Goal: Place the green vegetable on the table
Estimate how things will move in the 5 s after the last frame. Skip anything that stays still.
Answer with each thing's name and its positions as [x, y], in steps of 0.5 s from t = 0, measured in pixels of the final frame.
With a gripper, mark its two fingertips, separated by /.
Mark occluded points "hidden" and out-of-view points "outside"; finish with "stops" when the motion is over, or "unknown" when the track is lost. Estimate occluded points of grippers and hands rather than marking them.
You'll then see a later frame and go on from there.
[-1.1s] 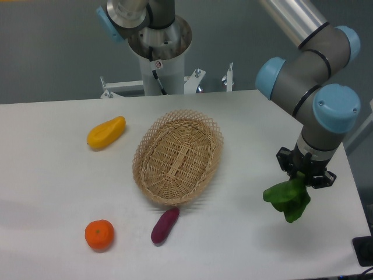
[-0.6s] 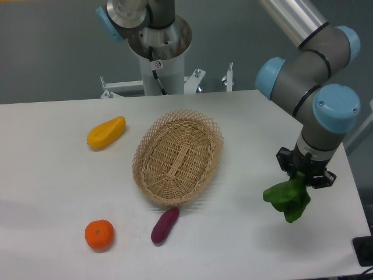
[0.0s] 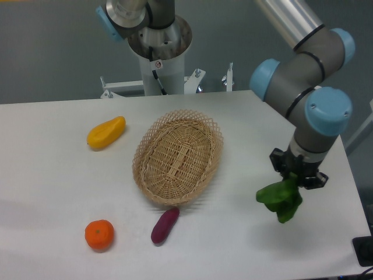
green bok choy: [283, 195] [233, 202] [183, 208] [136, 207] [103, 192] [84, 186] [86, 193] [88, 201] stops
gripper: [296, 185]/[288, 181] [248, 194]/[241, 189] [201, 204]/[195, 198] [153, 203]/[147, 197] [120, 189]/[116, 183] [101, 186]/[93, 174] [101, 185]/[86, 162] [105, 191]/[87, 165] [185, 193]/[159, 172] [258, 195]/[227, 175] [309, 196]/[276, 175]

